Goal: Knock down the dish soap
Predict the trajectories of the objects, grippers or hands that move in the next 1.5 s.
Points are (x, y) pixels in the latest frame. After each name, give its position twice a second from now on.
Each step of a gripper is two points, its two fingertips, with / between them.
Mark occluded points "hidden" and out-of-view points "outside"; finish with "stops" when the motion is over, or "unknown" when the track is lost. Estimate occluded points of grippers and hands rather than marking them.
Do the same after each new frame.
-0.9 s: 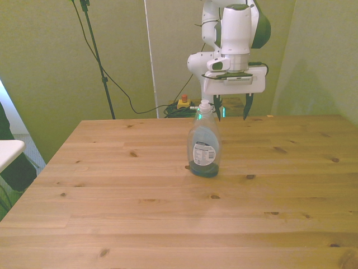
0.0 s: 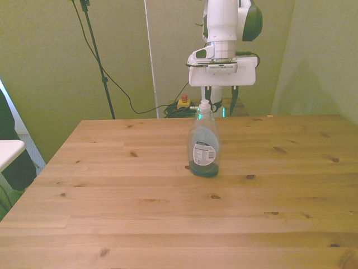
clear dish soap bottle: (204, 143) (204, 143) (202, 148) (173, 201)
robot gripper: (210, 116)/(230, 115) (206, 128)/(218, 128) (206, 137)/(209, 137) (186, 165)/(189, 165)

